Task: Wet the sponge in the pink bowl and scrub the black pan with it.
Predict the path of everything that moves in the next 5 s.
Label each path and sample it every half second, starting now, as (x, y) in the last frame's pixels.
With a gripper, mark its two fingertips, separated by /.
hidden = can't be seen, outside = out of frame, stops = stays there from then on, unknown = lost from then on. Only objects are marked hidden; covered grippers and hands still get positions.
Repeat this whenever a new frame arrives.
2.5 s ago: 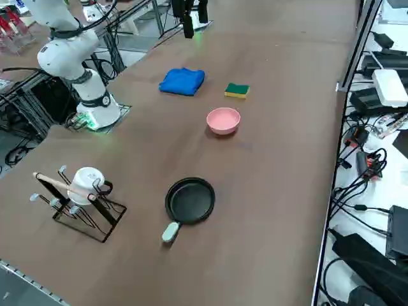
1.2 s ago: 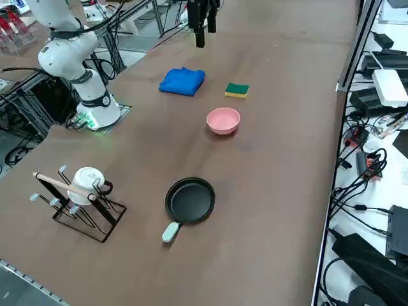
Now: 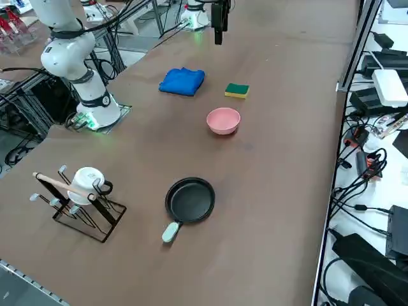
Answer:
gripper: (218, 44)/(224, 31) (227, 44)/(232, 32) (237, 51)/(241, 40) (241, 61)/(243, 50) (239, 68)/(240, 57) (237, 79)/(239, 68) (236, 90)/(239, 80) (234, 92)/(239, 81) stops

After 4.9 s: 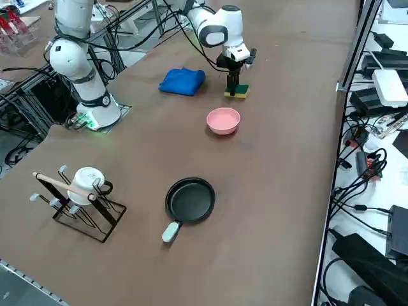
green and yellow sponge: (237, 91) (237, 91) (237, 91) (237, 88) (232, 87) (226, 90) (223, 98) (220, 106) (218, 113) (219, 117) (220, 121)
gripper: (233, 95)/(237, 84) (233, 96)/(237, 86) (234, 96)/(237, 89) (235, 92)/(236, 90) (230, 82)/(232, 79) (220, 95)/(222, 92) (215, 104)/(217, 101) (212, 113)/(214, 110) (214, 116)/(216, 112) (214, 120)/(216, 117) (216, 123)/(217, 120)

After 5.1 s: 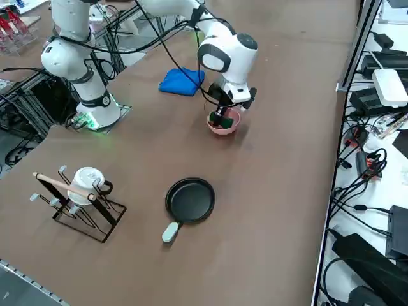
green and yellow sponge: (221, 122) (221, 122) (222, 123) (221, 118) (221, 113) (221, 108) (220, 109) (216, 116) (204, 142) (192, 167) (183, 189)
gripper: (216, 124)/(218, 121) (217, 127)/(219, 123) (217, 128)/(219, 125) (220, 125)/(221, 122) (219, 112)/(221, 109) (216, 110)/(218, 107) (214, 112)/(216, 109) (215, 112)/(217, 109) (200, 123)/(204, 119) (180, 163)/(184, 159) (178, 189)/(182, 185)

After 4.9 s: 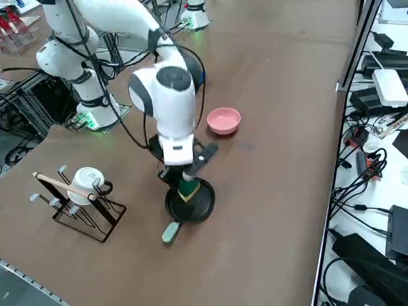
green and yellow sponge: (182, 187) (184, 196) (183, 203) (181, 207) (193, 202) (194, 195) (189, 194) (180, 200) (177, 205) (183, 207) (192, 198)
gripper: (176, 186)/(180, 183) (181, 196)/(184, 192) (180, 205)/(182, 202) (178, 209)/(181, 205) (190, 204)/(192, 200) (193, 193)/(196, 189) (186, 192)/(188, 189) (173, 201)/(176, 197) (174, 206)/(176, 202) (179, 206)/(182, 203) (195, 195)/(197, 191)

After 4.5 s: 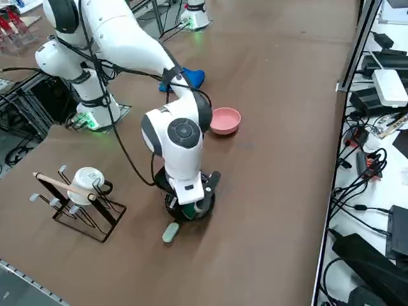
green and yellow sponge: (183, 207) (192, 198) (194, 196) (187, 200) (181, 205) (182, 204) (191, 196) (184, 196) (185, 187) (194, 169) (201, 151)
gripper: (179, 206)/(182, 203) (195, 195)/(197, 191) (187, 189)/(189, 186) (176, 193)/(178, 190) (172, 205)/(174, 201) (179, 208)/(181, 204) (187, 198)/(189, 194) (180, 195)/(182, 191) (177, 197)/(179, 193) (187, 178)/(190, 174) (197, 150)/(199, 147)

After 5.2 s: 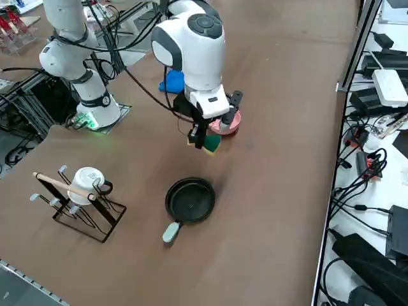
green and yellow sponge: (205, 142) (216, 121) (228, 100) (235, 88) (237, 85) (239, 83) (238, 87) stops
gripper: (199, 145)/(201, 142) (210, 130)/(211, 126) (223, 106)/(224, 103) (236, 83)/(237, 80) (238, 80)/(238, 78) (236, 88)/(237, 85) (233, 94)/(235, 87) (237, 88)/(242, 78) (241, 72)/(247, 61) (235, 48)/(243, 36) (222, 47)/(231, 33)

